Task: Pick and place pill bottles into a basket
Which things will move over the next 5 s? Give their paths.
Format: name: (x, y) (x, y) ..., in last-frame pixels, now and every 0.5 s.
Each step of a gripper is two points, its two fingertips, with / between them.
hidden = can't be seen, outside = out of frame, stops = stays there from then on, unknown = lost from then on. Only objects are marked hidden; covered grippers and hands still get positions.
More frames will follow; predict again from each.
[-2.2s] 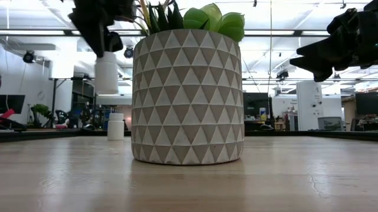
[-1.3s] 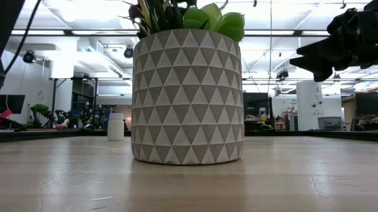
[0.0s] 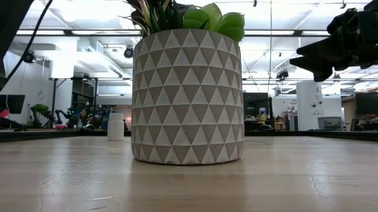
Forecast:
robot's left gripper: (172, 99)/(171, 97) (169, 106)/(168, 103) (165, 111)/(164, 107) (170, 74)/(169, 67) (144, 80)/(143, 76) (133, 85)/(134, 83) (130, 88)/(131, 85) (125, 101)/(128, 99) (120, 110)/(123, 108) (118, 113)/(122, 111) (117, 121)/(120, 120)

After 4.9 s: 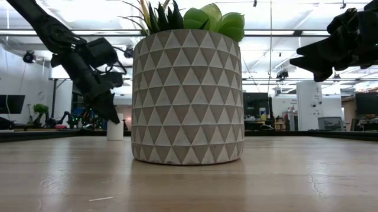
white pill bottle: (115, 127) (115, 127) (134, 100) hidden hidden hidden hidden hidden hidden hidden hidden
robot's left gripper: (118, 119)/(121, 118) (121, 119)/(124, 117) (137, 97)/(140, 94) (154, 63)/(155, 59) (175, 71)/(177, 68) (177, 92)/(178, 89) (177, 94)/(179, 92) (172, 100)/(175, 98) (175, 98)/(178, 96) (173, 102)/(176, 100) (173, 103)/(176, 100)

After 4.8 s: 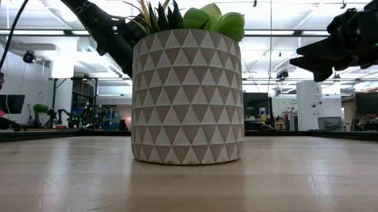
robot's left gripper: (173, 103)/(176, 101) (173, 103)/(176, 100) (173, 103)/(177, 100) (173, 102)/(177, 96) (175, 83)/(175, 78) (173, 89)/(175, 83) (176, 89)/(174, 86) (165, 95)/(155, 94) (181, 83)/(172, 80) (191, 87)/(183, 83) (193, 97)/(184, 94)

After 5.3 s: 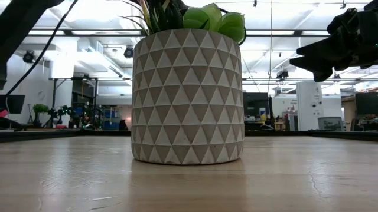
robot's left gripper: (191, 104)/(182, 102) (192, 109)/(183, 107) (191, 118)/(182, 118) (191, 120)/(182, 121) (185, 127)/(176, 127) (184, 129)/(174, 131) (184, 125)/(175, 127) (186, 111)/(177, 111) (182, 99)/(173, 97) (179, 91)/(167, 88) (172, 94)/(160, 91)

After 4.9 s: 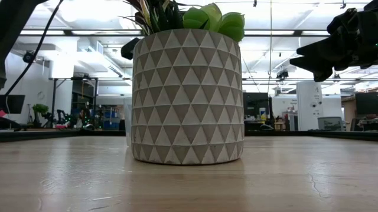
robot's left gripper: (172, 94)/(160, 91) (169, 99)/(157, 97) (170, 104)/(158, 103) (167, 111)/(154, 110) (169, 108)/(156, 108) (169, 103)/(157, 102) (163, 114)/(150, 115) (166, 114)/(153, 115) (170, 113)/(157, 115) (169, 119)/(158, 121) (171, 125)/(160, 127)

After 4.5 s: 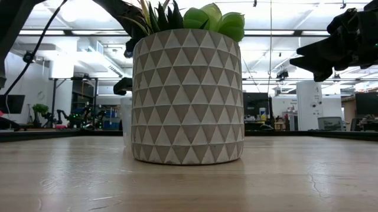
translucent plastic basket: (161, 122) (162, 122) (163, 122) (165, 121) (166, 116) hidden hidden hidden hidden hidden hidden
robot's left gripper: (169, 119)/(158, 121) (171, 125)/(160, 127) (174, 127)/(164, 128) (175, 132)/(165, 133) (176, 132)/(164, 133) (177, 128)/(170, 130) (178, 118)/(171, 120) (179, 99)/(174, 101) (181, 58)/(181, 55) (179, 37)/(178, 30) outside
robot's right gripper: (296, 52)/(290, 61) (296, 52)/(290, 61) (296, 52)/(290, 61) (296, 52)/(290, 61) (296, 52)/(290, 61) (296, 52)/(290, 61) (296, 52)/(290, 61) (296, 52)/(290, 61) (296, 52)/(290, 61) (296, 49)/(289, 58) (295, 26)/(289, 41)

